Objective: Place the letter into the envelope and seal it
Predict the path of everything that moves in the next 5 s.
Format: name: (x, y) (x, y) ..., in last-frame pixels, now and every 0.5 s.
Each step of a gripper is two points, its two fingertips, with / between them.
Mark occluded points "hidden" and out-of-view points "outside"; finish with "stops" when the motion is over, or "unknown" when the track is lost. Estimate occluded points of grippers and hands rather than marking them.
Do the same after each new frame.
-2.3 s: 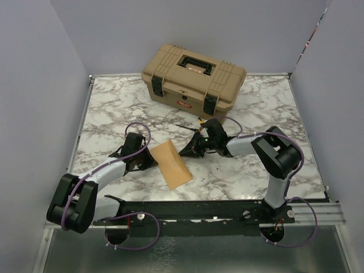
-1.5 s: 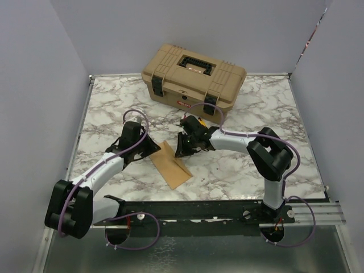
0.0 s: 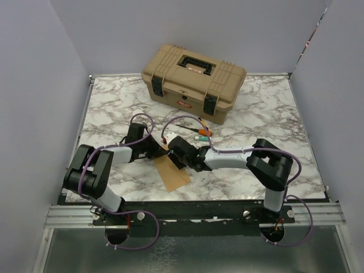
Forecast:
robot's right gripper: (177, 160)/(182, 155) (171, 158)/(172, 157) (171, 162)/(173, 161) (177, 165)/(178, 163) (177, 165)/(178, 164) (173, 161)/(174, 160) (175, 163)/(177, 162) (176, 168)/(179, 166) (182, 172)/(183, 171) (193, 178)/(194, 177) (176, 157)/(177, 156)

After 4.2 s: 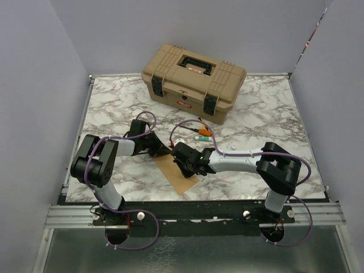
robot's left gripper: (170, 152)/(170, 152) (170, 152)/(170, 152) (171, 152)/(171, 152) (171, 152)/(171, 152) (171, 152)/(171, 152) (171, 151)/(171, 151) (152, 133)/(166, 129) (143, 136)/(159, 131) (144, 141)/(160, 135) stops
robot's right gripper: (184, 174)/(185, 173) (187, 170)/(189, 169) (175, 159)/(177, 158) (177, 168)/(180, 167) (184, 171)/(185, 170) (197, 178)/(201, 176) (204, 135)/(212, 136) (201, 137)/(207, 139) (202, 145)/(209, 139) (201, 143)/(207, 135) (200, 147)/(205, 140)

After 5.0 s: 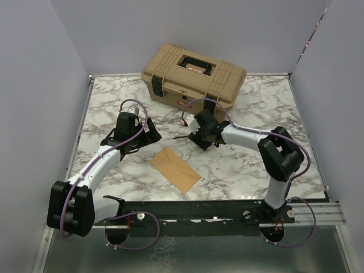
green and white glue stick: hidden hidden (197, 136) (181, 118) (176, 117) (173, 119) (171, 119) (171, 117) (170, 115) (169, 114) (162, 104)
robot's left gripper: (145, 142)/(161, 137) (145, 143)/(161, 137) (148, 142)/(163, 137) (158, 123)/(169, 122) (162, 114)/(171, 114) (167, 113)/(171, 113) (171, 115)/(172, 115) (171, 113)/(172, 113) (170, 112)/(171, 112) (171, 112)/(173, 112) (168, 105)/(168, 104)
robot's right gripper: (200, 147)/(205, 140) (202, 145)/(206, 141) (203, 148)/(204, 146) (185, 125)/(186, 124) (177, 121)/(177, 120) (173, 125)/(173, 124) (170, 124)/(171, 123) (168, 126)/(170, 123) (170, 129)/(170, 128) (168, 127)/(168, 126) (164, 119)/(165, 117)

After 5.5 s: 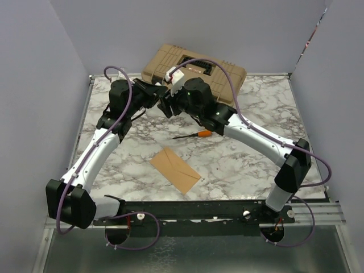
green and white glue stick: (163, 93) (172, 96) (173, 98) (173, 98) (166, 80) (165, 81) (170, 83) (173, 88) (168, 82) (158, 71) (158, 73)
robot's left gripper: (166, 89)/(166, 88) (175, 93)/(175, 93) (177, 95)/(178, 96) (177, 96)/(178, 96) (168, 77)/(169, 77) (165, 77)/(166, 76) (173, 79)/(173, 79) (177, 86)/(177, 86) (174, 81)/(175, 82) (159, 61)/(159, 61) (160, 69)/(162, 69)
robot's right gripper: (158, 105)/(168, 96) (176, 112)/(184, 107) (175, 111)/(177, 109) (170, 110)/(170, 110) (168, 89)/(169, 88) (162, 93)/(173, 85) (178, 108)/(187, 100) (171, 104)/(171, 100) (168, 97)/(168, 97) (157, 76)/(158, 75) (158, 83)/(160, 82)

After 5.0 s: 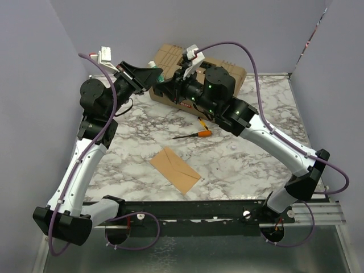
green and white glue stick: (158, 73) (158, 78) (158, 83) (157, 92) (156, 101) (157, 102) (157, 104) (158, 105) (161, 109) (167, 125) (172, 132)
small white glue cap: (233, 147) (233, 147) (233, 147) hidden hidden hidden hidden hidden hidden (194, 122) (187, 125)
robot's left gripper: (160, 70)/(162, 69) (166, 80)/(168, 80) (165, 84)/(166, 85) (161, 98)/(163, 99) (161, 103)/(163, 104) (161, 105)/(163, 106) (162, 106)/(164, 107) (162, 106)/(164, 107) (165, 111)/(167, 113) (172, 128)/(174, 131) (177, 131)/(178, 134)
robot's right gripper: (158, 84)/(160, 83) (159, 89)/(160, 88) (156, 100)/(166, 91) (188, 122)/(202, 119) (216, 142)/(229, 144) (231, 146)/(242, 150) (232, 145)/(237, 146) (234, 145)/(236, 146) (220, 142)/(223, 142) (200, 123)/(202, 123) (188, 124)/(189, 124)

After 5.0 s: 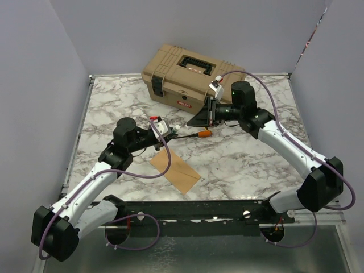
green and white glue stick: (172, 132) (173, 134) (173, 134) (173, 133) (175, 131) hidden hidden hidden hidden hidden (176, 144)
small white glue cap: (187, 125) (180, 129) (180, 128) (179, 127) hidden hidden hidden hidden hidden hidden hidden
robot's left gripper: (177, 131)/(178, 134) (179, 133)/(180, 136) (180, 133)/(181, 136) (178, 133)/(179, 135) (178, 134)/(179, 136) (176, 135)/(177, 138) (175, 135)/(176, 138) (175, 134)/(176, 137) (177, 139)/(178, 141) (179, 148)/(180, 150) (178, 145)/(179, 147)
robot's right gripper: (188, 124)/(189, 124) (183, 125)/(184, 126) (181, 126)/(182, 126) (180, 125)/(181, 125) (178, 126)/(180, 126) (177, 129)/(179, 129) (176, 134)/(178, 133) (176, 133)/(178, 133) (178, 139)/(180, 138) (180, 147)/(182, 147) (180, 141)/(182, 141)

